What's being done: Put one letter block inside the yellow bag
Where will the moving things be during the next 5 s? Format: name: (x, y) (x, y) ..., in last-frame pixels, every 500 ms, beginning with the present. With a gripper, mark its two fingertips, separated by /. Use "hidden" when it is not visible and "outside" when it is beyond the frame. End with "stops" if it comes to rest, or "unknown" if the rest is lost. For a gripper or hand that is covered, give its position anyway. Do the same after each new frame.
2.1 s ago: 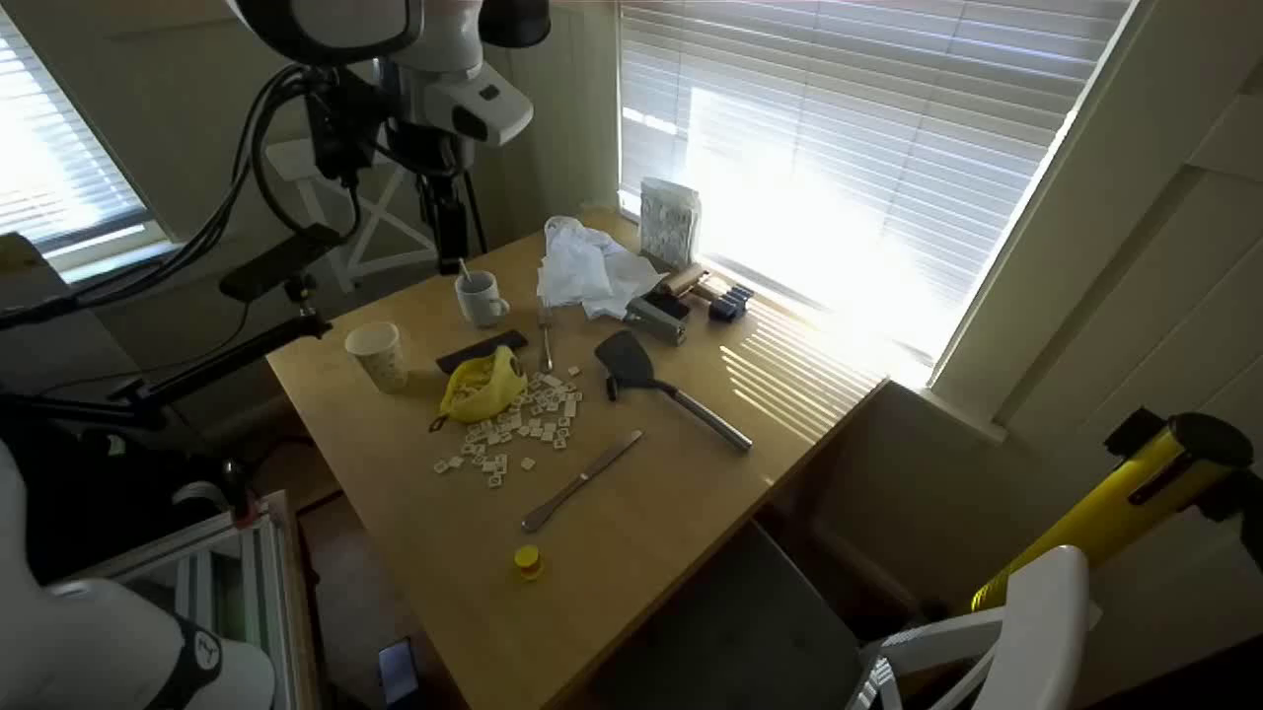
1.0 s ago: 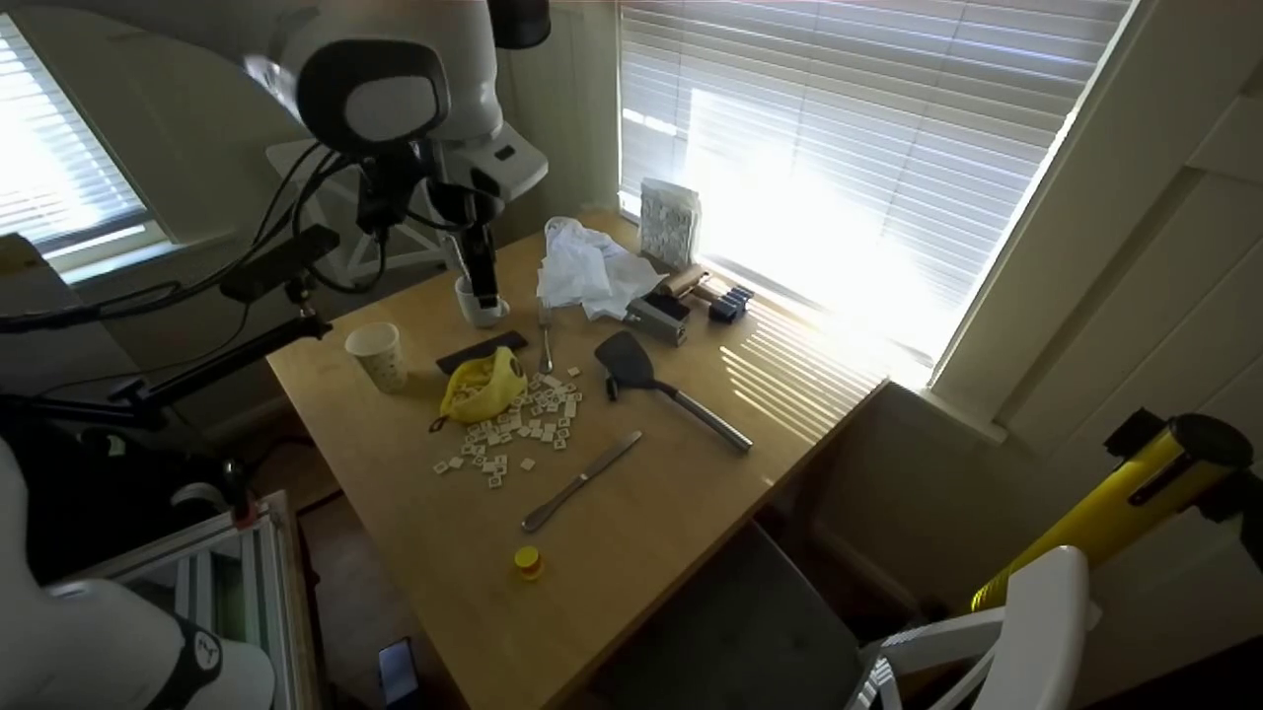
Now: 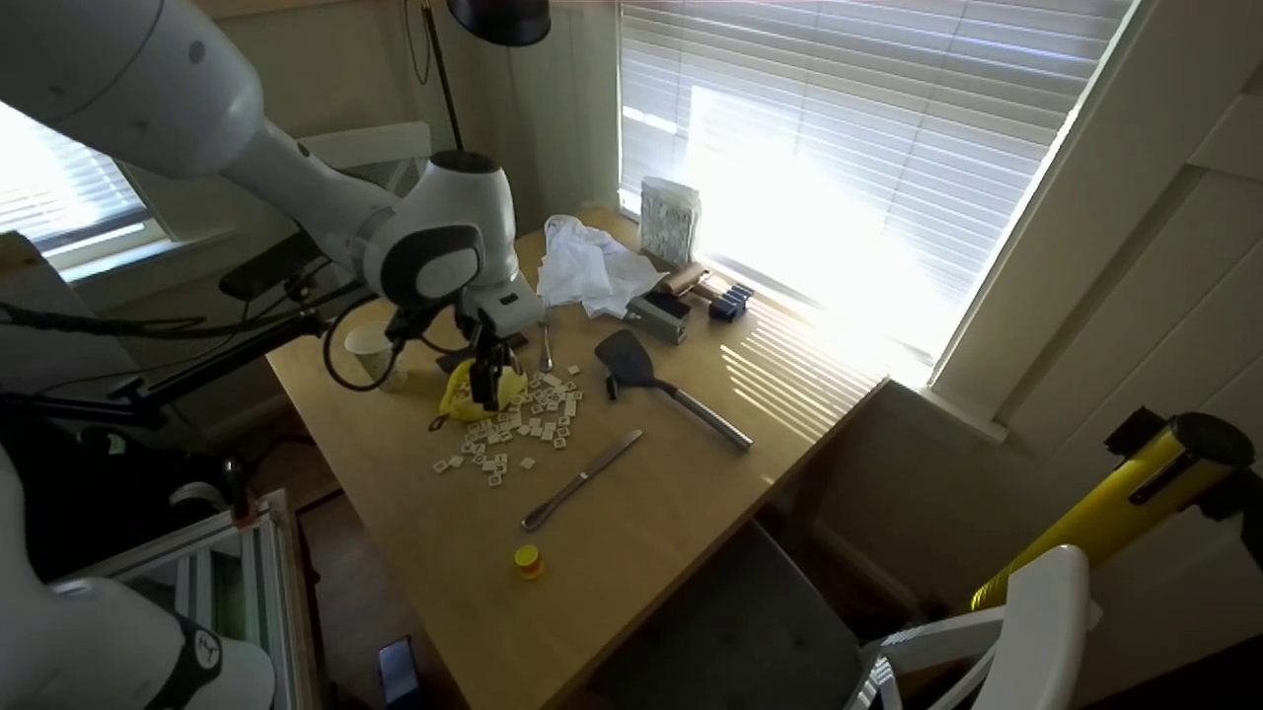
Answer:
gripper: (493, 410)/(505, 368) (491, 411)/(505, 369) (467, 419)/(487, 381) (475, 409)/(498, 373) (491, 404)/(511, 367) (510, 409)/(530, 372) (509, 409)/(529, 373) (513, 407)/(532, 370) (520, 409)/(532, 383) (509, 413)/(523, 387) (510, 408)/(521, 388)

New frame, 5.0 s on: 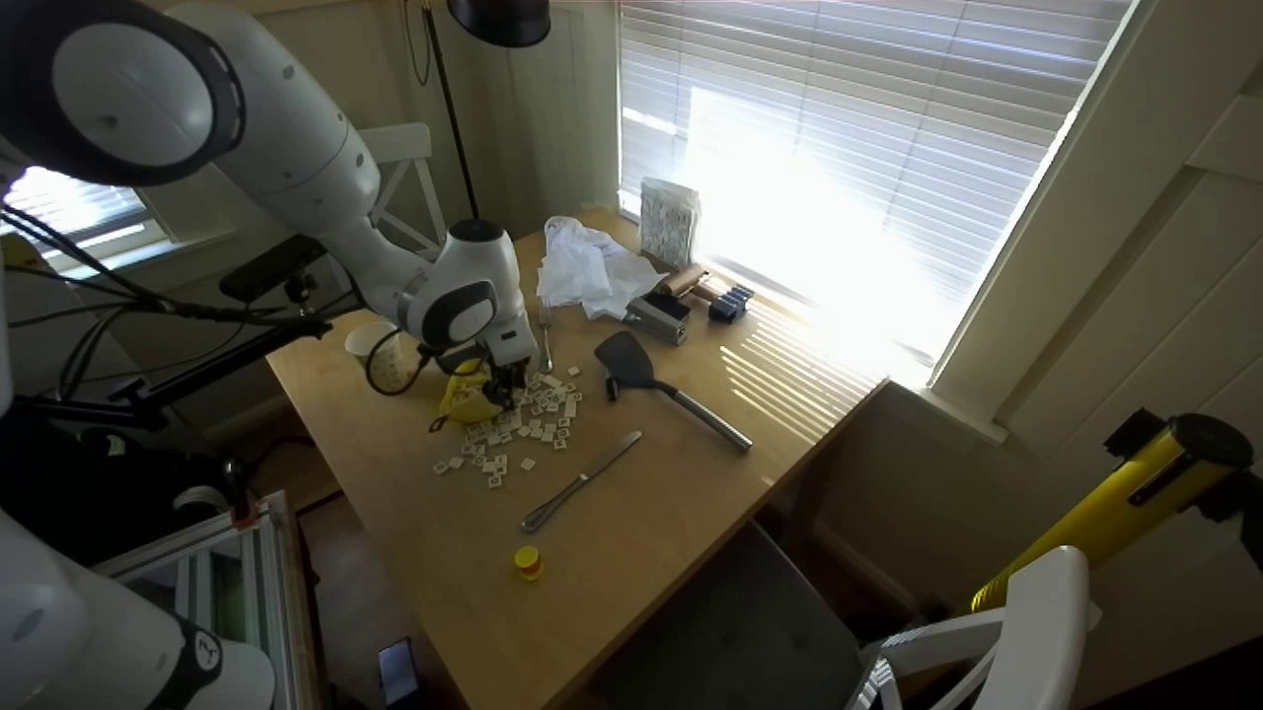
small cream letter tile: (509, 408) (509, 408) (509, 408) (508, 406) (504, 395) (500, 383) (493, 376) (476, 382) (459, 388) hidden hidden
gripper: (510, 408)/(521, 388) (510, 408)/(521, 390) (510, 409)/(520, 393) (510, 409)/(518, 395) (511, 408)/(518, 397) (513, 401)/(518, 393) (496, 368)/(499, 359) (471, 382)/(474, 374) (453, 390)/(456, 381) (448, 394)/(461, 370) (477, 374)/(494, 335)

